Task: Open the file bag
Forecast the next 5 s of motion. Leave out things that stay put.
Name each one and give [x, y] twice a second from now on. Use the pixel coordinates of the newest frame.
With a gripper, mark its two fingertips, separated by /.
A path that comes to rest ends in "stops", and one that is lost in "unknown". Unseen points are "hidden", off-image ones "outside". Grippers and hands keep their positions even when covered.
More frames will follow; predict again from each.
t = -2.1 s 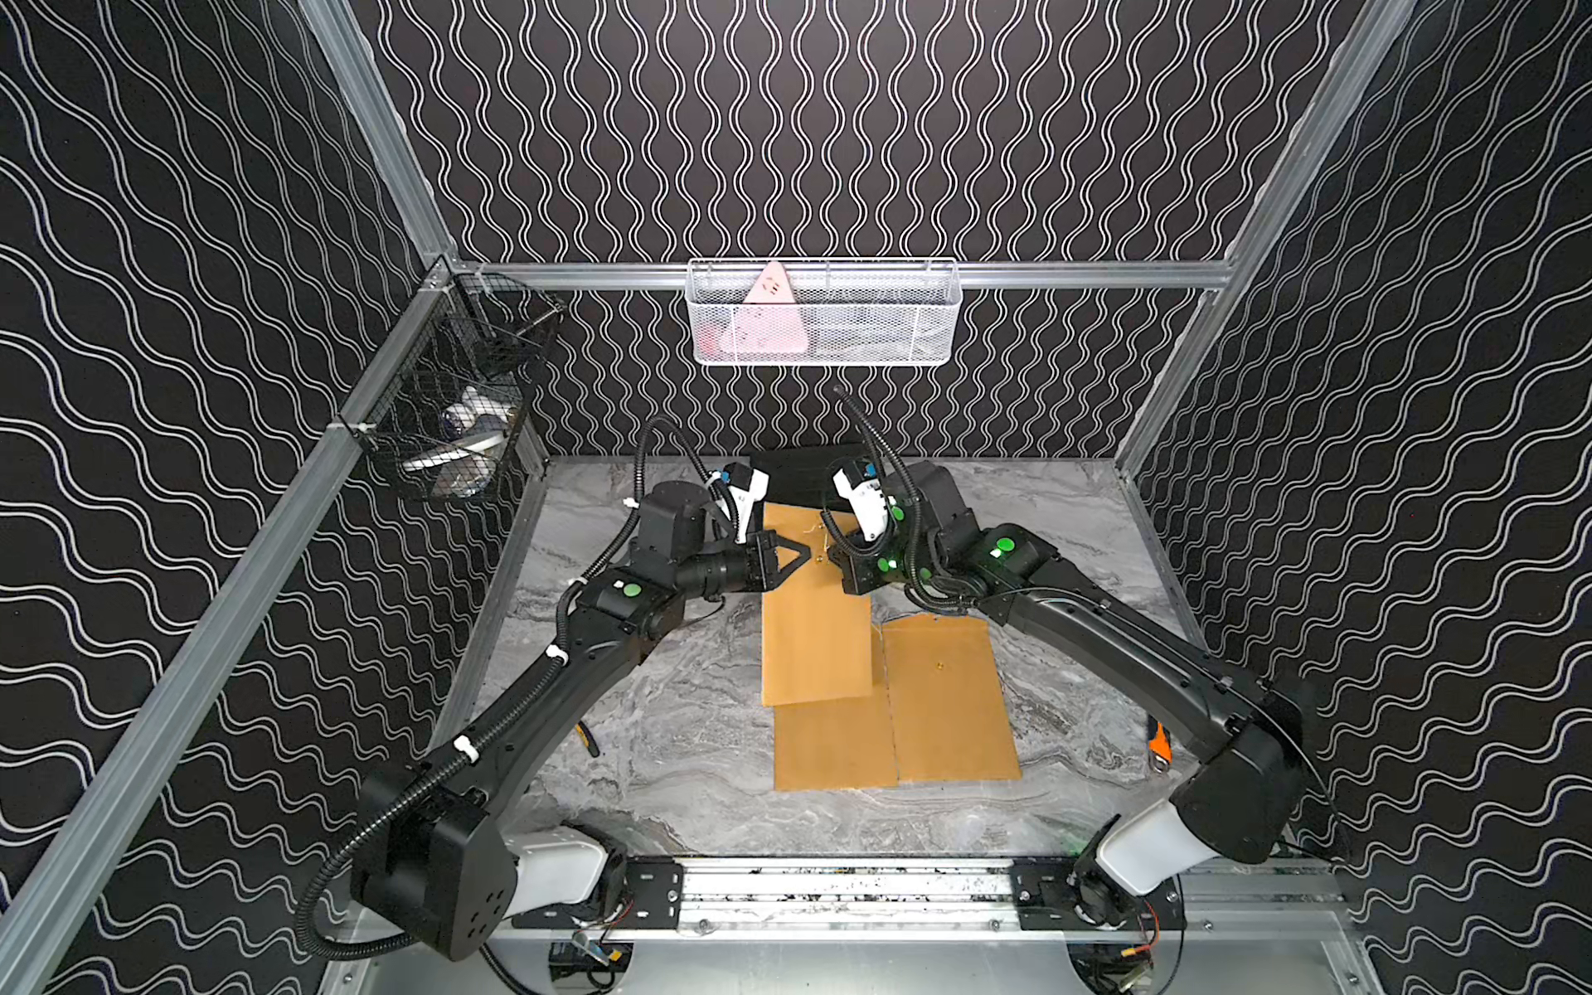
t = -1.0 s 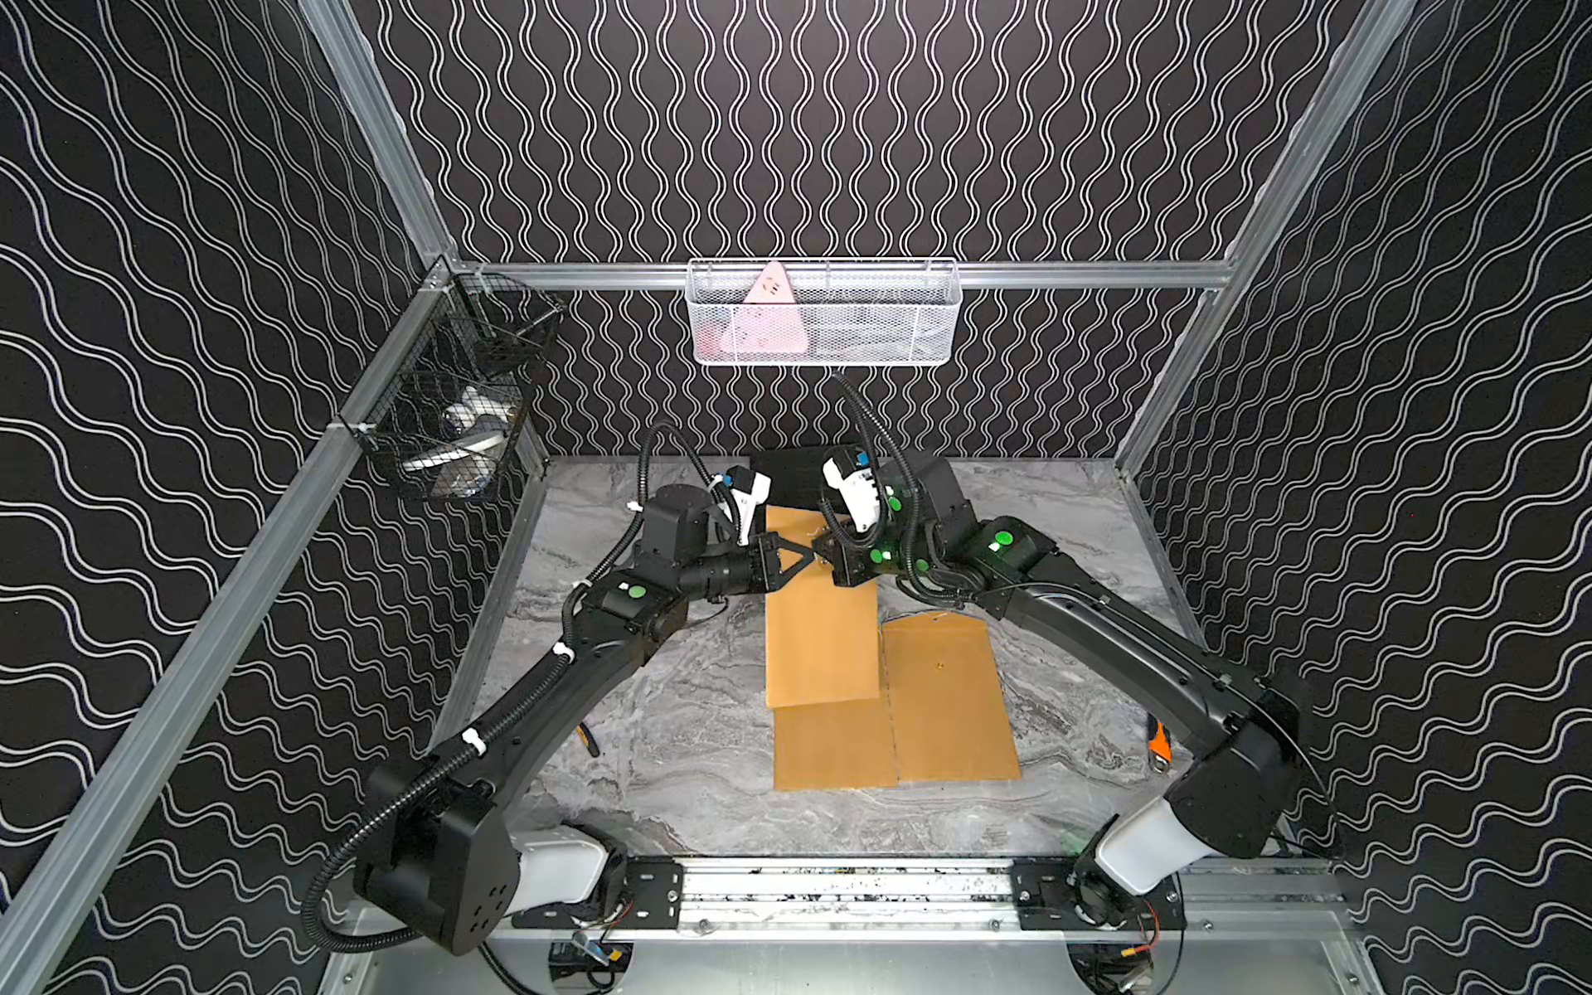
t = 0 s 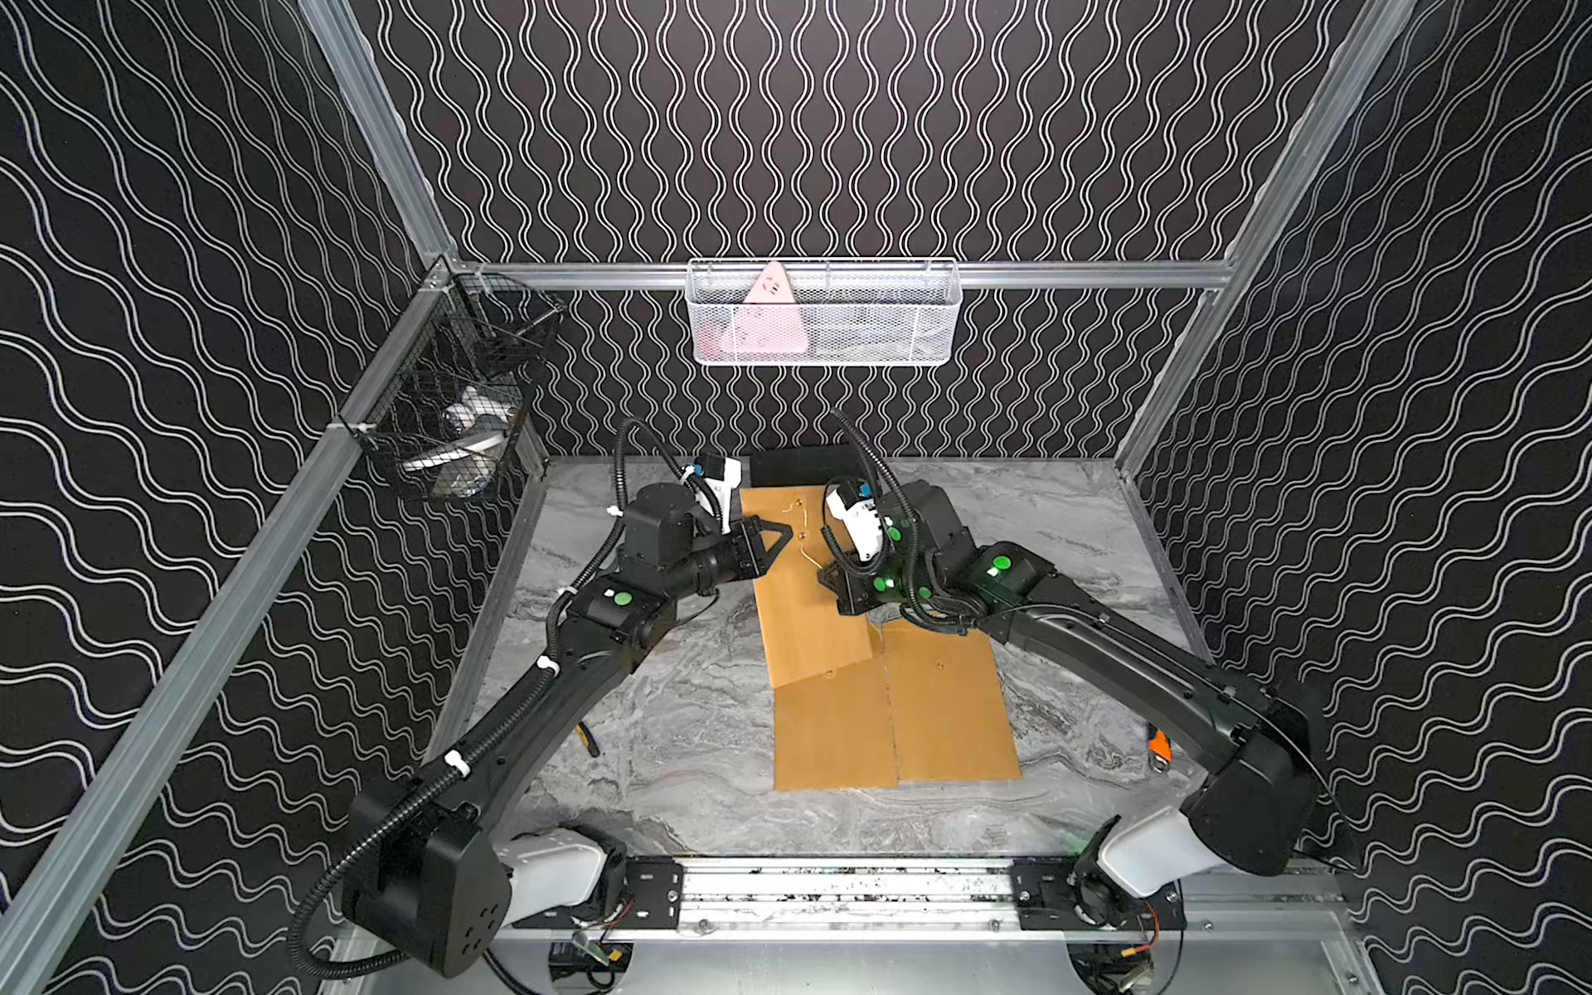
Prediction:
brown paper file bag with string: [806, 585] [800, 589] [800, 605] [803, 615] [806, 617] [806, 614] [807, 606] [807, 596] [797, 576] stops
robot's left gripper: [789, 531]/[790, 531] [781, 534]/[782, 534] [785, 549]/[785, 549] [787, 565]/[787, 565] [789, 564]/[789, 564] [790, 563]/[790, 563] [789, 563]/[789, 563] [786, 540]/[786, 540] [777, 522]/[777, 522] stops
robot's right gripper: [819, 576]/[820, 576] [835, 561]/[836, 561] [836, 541]/[837, 541] [825, 531]/[825, 530] [796, 532]/[797, 531] [776, 532]/[777, 531] [768, 533]/[769, 532] [797, 562]/[798, 562] [819, 584]/[820, 583] [847, 583]/[848, 583] [874, 556]/[875, 556]

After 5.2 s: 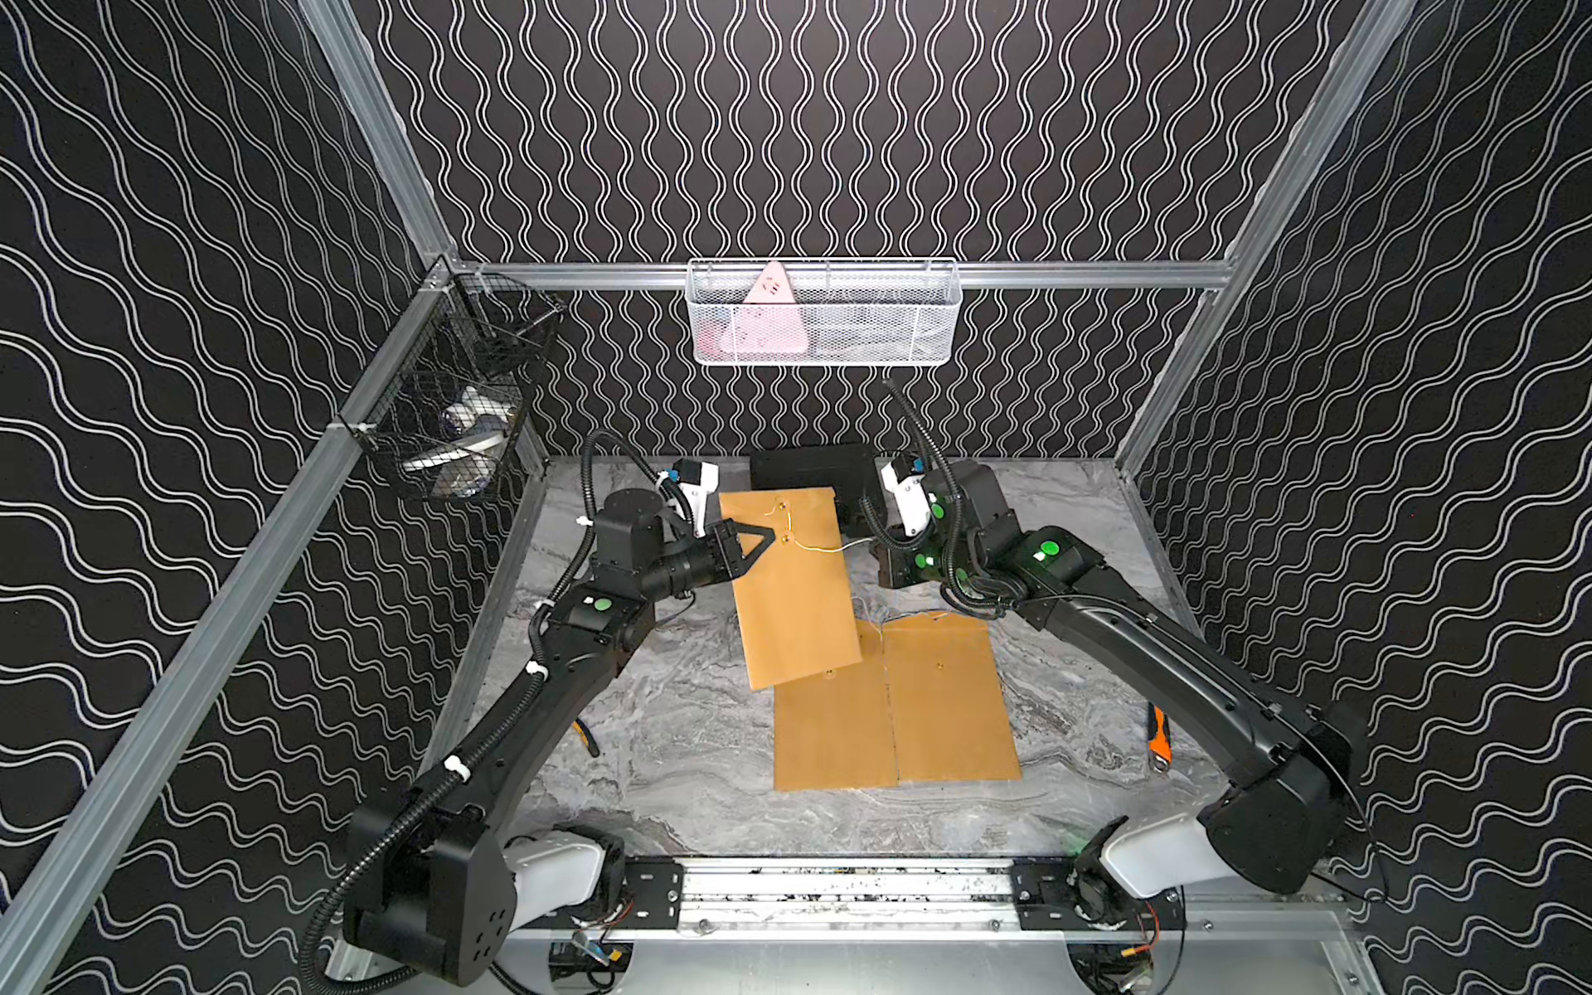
brown paper file bag with string: [789, 585] [797, 609] [807, 622] [813, 629] [815, 625] [816, 621] [814, 600] [799, 570] [784, 562] [779, 564] [781, 575]
robot's left gripper: [772, 534]/[772, 534] [782, 558]/[782, 558] [796, 570]/[796, 570] [800, 576]/[800, 576] [803, 577]/[803, 577] [800, 569]/[800, 569] [799, 546]/[799, 546] [776, 521]/[776, 521] [762, 514]/[762, 514] [759, 512]/[759, 512] [761, 530]/[762, 529]
robot's right gripper: [872, 546]/[873, 546] [851, 523]/[852, 523] [831, 511]/[832, 511] [804, 502]/[804, 502] [766, 503]/[767, 502] [781, 525]/[782, 525] [823, 567]/[824, 566] [833, 591]/[834, 591] [843, 610]/[844, 609] [863, 604]/[864, 604] [885, 561]/[886, 561]

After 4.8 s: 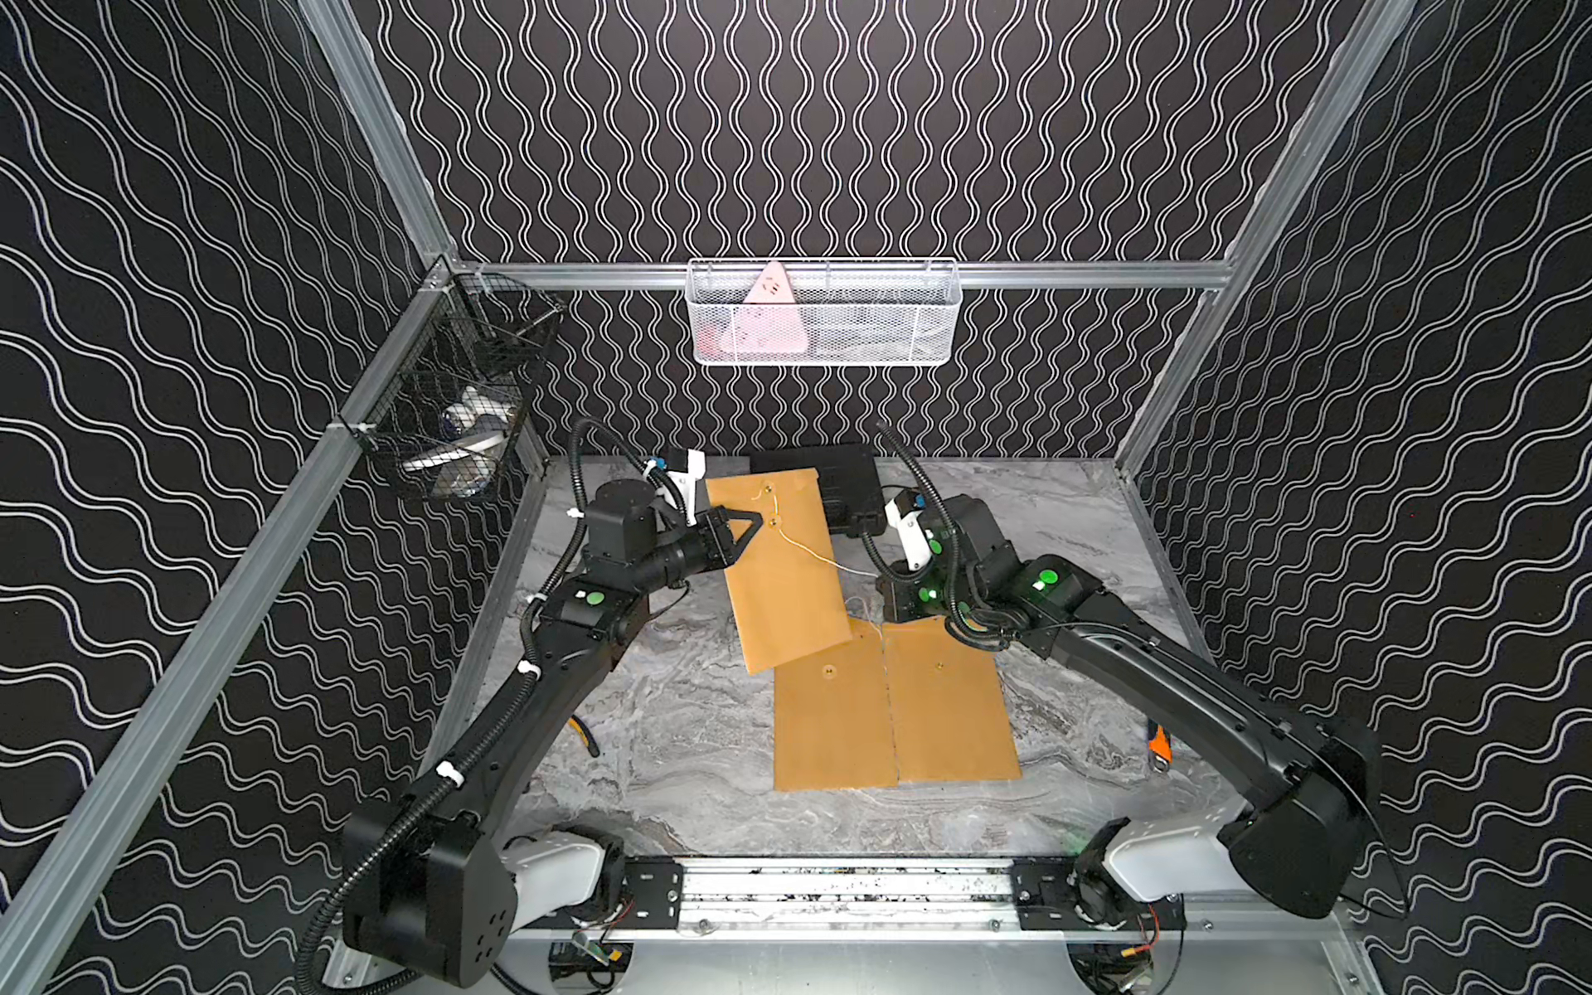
brown paper file bag with string: [779, 567] [786, 592] [801, 619] [808, 631] [810, 634] [811, 633] [811, 629] [808, 614] [802, 591] [791, 565] [774, 549]
robot's left gripper: [760, 519]/[760, 518] [769, 541]/[769, 541] [787, 567]/[788, 567] [796, 579]/[796, 579] [799, 582]/[799, 582] [801, 587]/[801, 587] [800, 581]/[801, 581] [796, 557]/[797, 557] [789, 541]/[789, 541] [773, 518]/[774, 518] [753, 504]/[753, 504]
robot's right gripper: [879, 583]/[880, 582] [875, 542]/[876, 542] [857, 506]/[858, 506] [847, 485]/[848, 485] [807, 480]/[809, 480] [779, 476]/[780, 476] [778, 478]/[779, 478] [814, 519]/[815, 519] [841, 562]/[842, 561] [845, 593]/[846, 593] [846, 603]/[847, 603]

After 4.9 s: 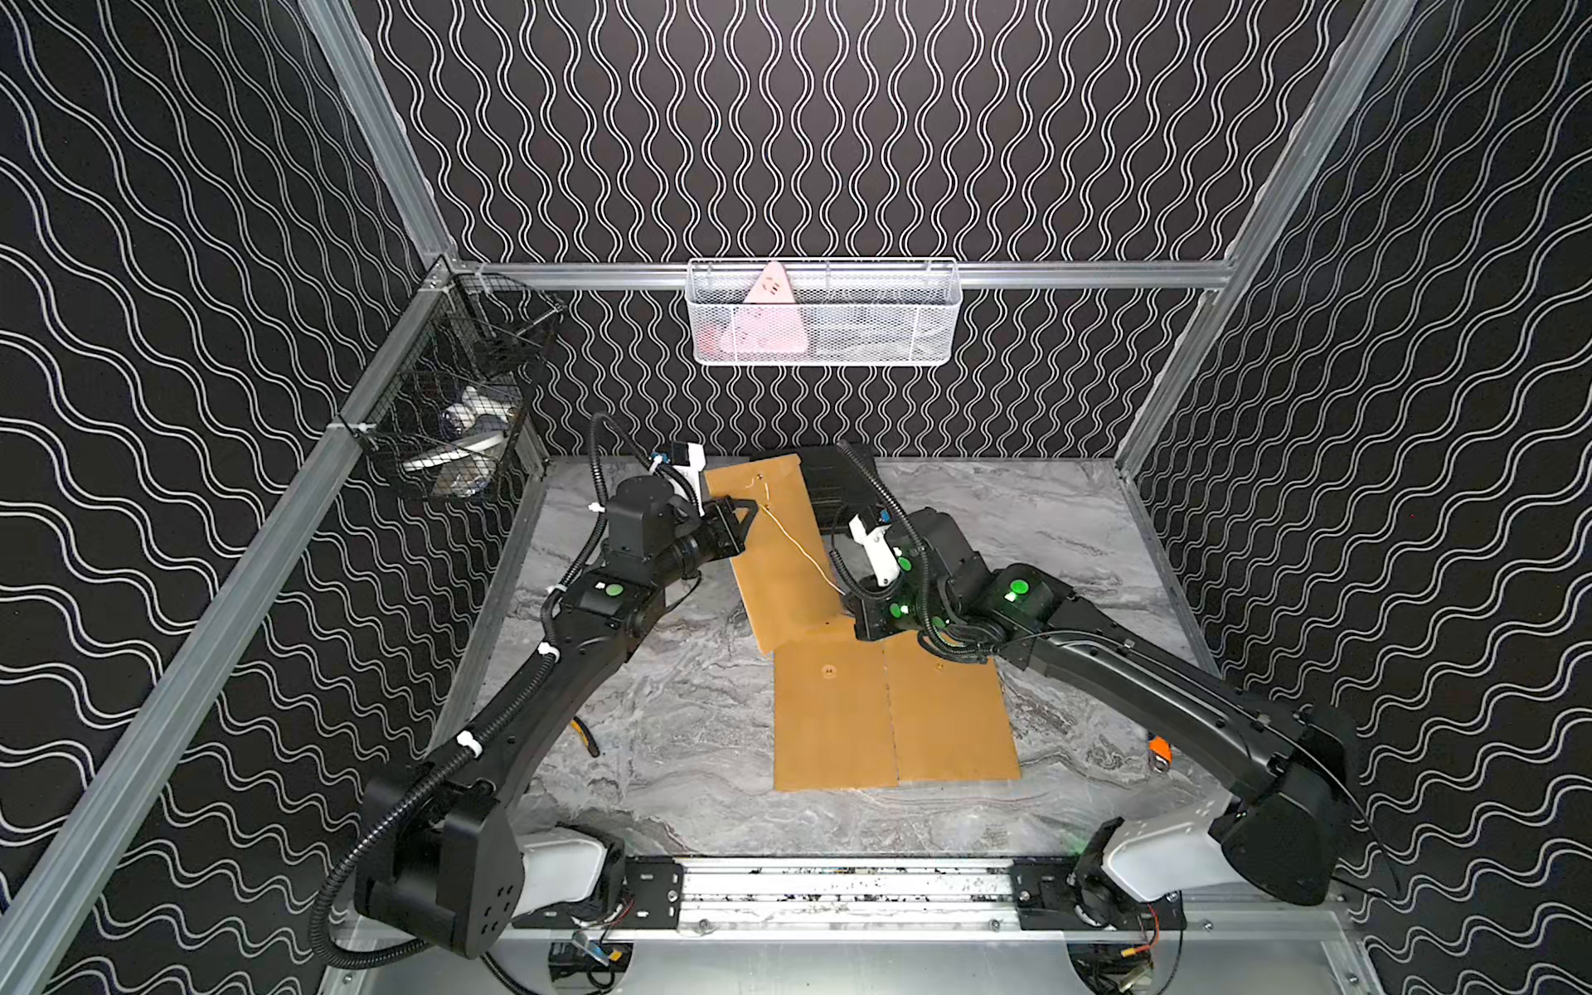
brown paper file bag with string: [776, 550] [764, 545] [761, 545] [764, 555] [783, 580] [803, 606] [819, 622] [831, 624] [842, 632] stops
robot's left gripper: [754, 505]/[755, 505] [742, 499]/[743, 499] [742, 500]/[742, 500] [742, 508]/[743, 508] [749, 518]/[750, 518] [788, 547]/[788, 547] [806, 569]/[807, 569] [821, 574]/[821, 574] [834, 583]/[834, 583] stops
robot's right gripper: [846, 601]/[847, 601] [855, 607]/[856, 607] [880, 593]/[881, 593] [891, 576]/[892, 576] [922, 574]/[941, 574] [923, 569]/[951, 571] [888, 563]/[911, 570] [876, 562]/[895, 570] [875, 553]/[893, 561] [876, 541]/[893, 548] [885, 534]/[894, 539]

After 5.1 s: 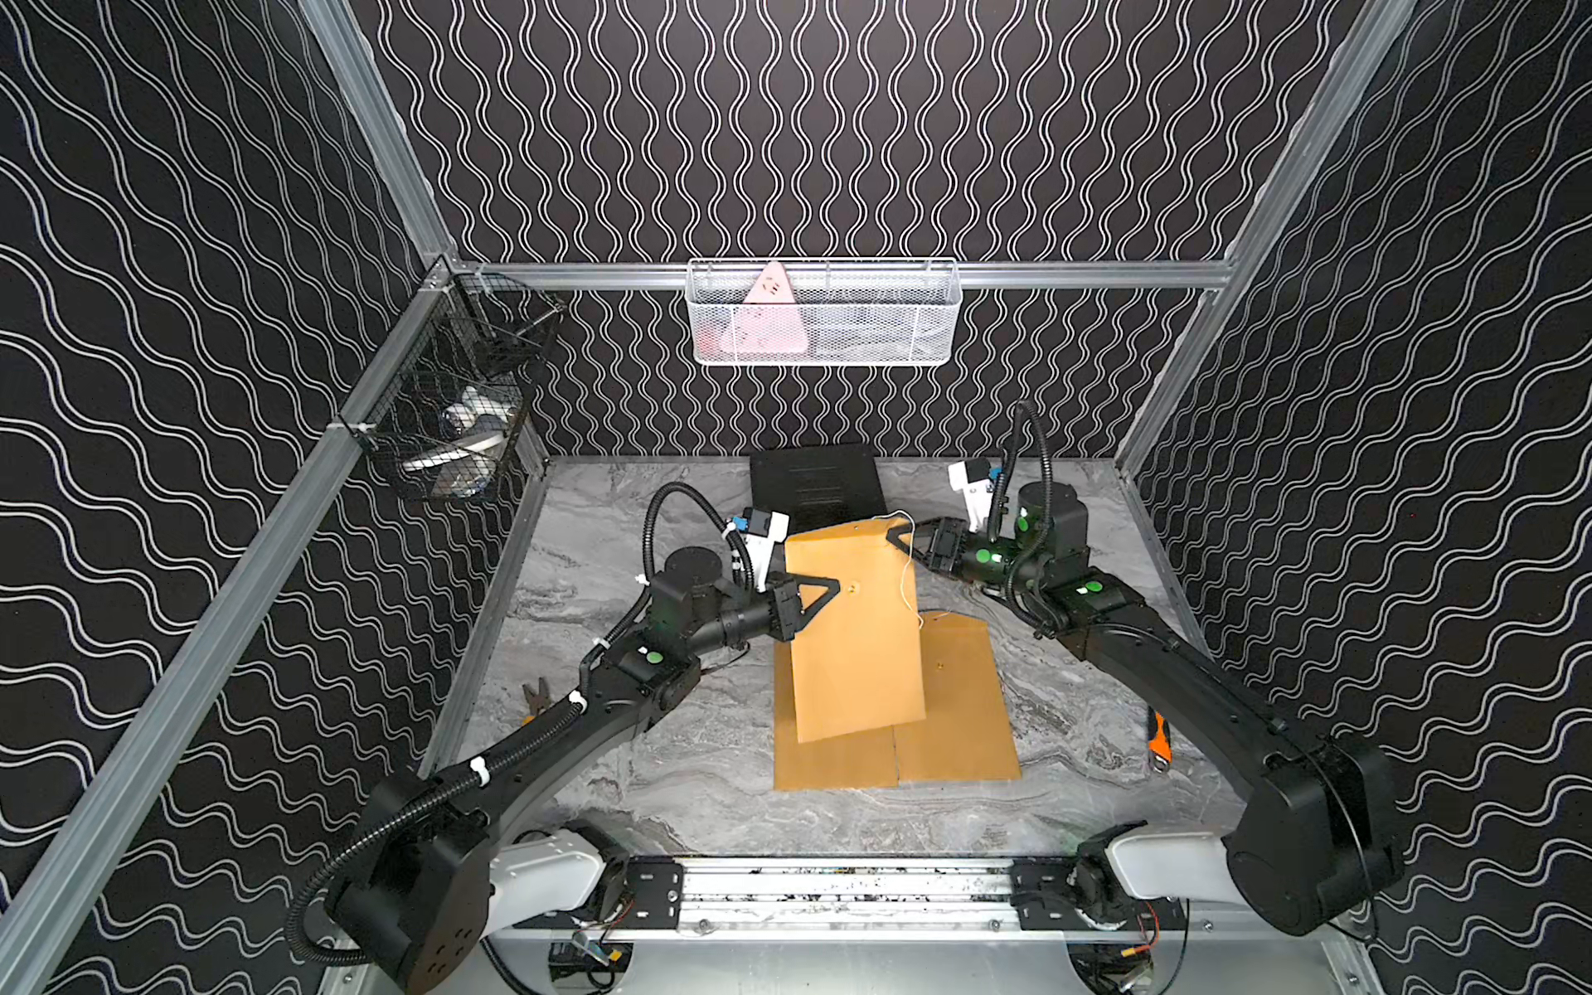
brown paper file bag with string: [853, 629] [858, 632] [858, 636] [858, 642] [857, 642] [851, 638] [837, 624] [834, 618] [833, 617] [833, 621] [812, 639]
robot's left gripper: [839, 587]/[839, 587] [837, 588]/[840, 589] [827, 574]/[843, 578] [815, 555]/[829, 558] [816, 548]/[817, 548] [811, 544]/[811, 544] [799, 537]/[799, 537] [793, 533]/[793, 533] [789, 531]/[789, 531] [744, 526]/[761, 522] [686, 535]/[704, 526]
robot's right gripper: [887, 534]/[894, 538] [892, 535]/[892, 535] [895, 536]/[895, 536] [896, 544]/[897, 544] [895, 547]/[895, 547] [893, 550]/[897, 552] [890, 569]/[896, 571] [883, 582]/[889, 585] [882, 586]/[883, 586] [876, 588]/[876, 588] [854, 599]/[855, 599]

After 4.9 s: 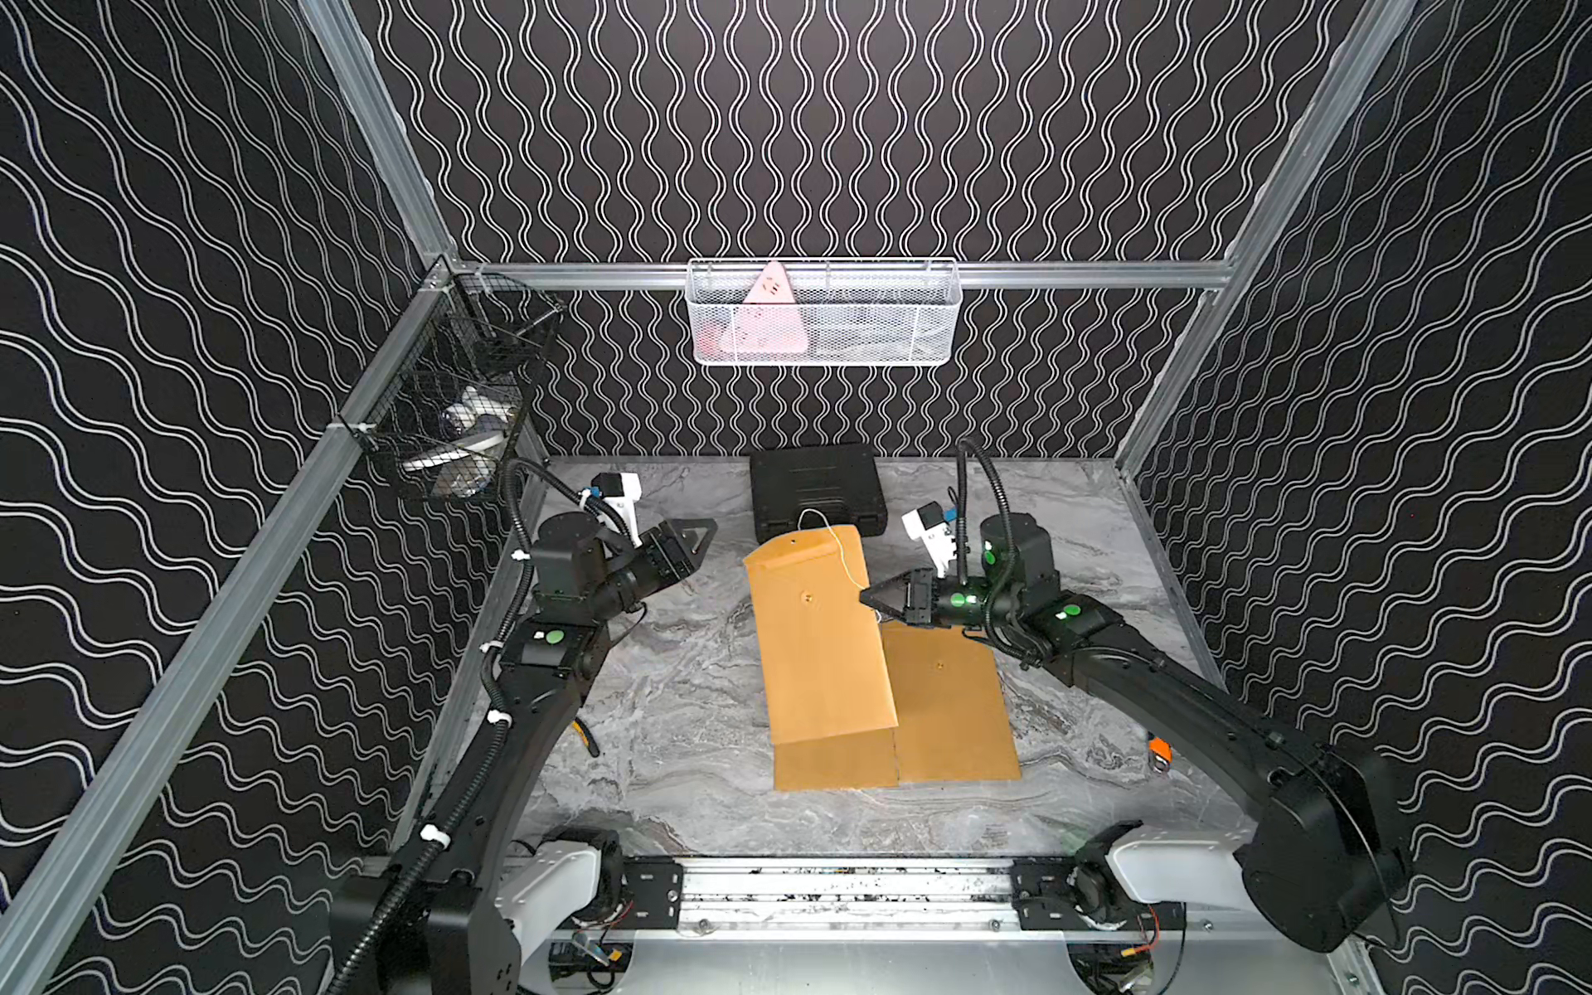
brown paper file bag with string: [818, 634] [785, 656] [752, 678] [728, 693] [717, 698] stops
robot's left gripper: [696, 534]/[714, 525] [677, 549]/[699, 540] [670, 554]/[695, 547] stops
robot's right gripper: [862, 596]/[862, 596] [825, 624]/[826, 625] [787, 647]/[788, 647] [774, 661]/[775, 661] [763, 668]/[764, 669] [762, 667]/[766, 669] [763, 669]/[770, 673] [761, 673]/[770, 677] [760, 674]/[776, 681] [761, 670]/[777, 677] [769, 662]/[788, 669]

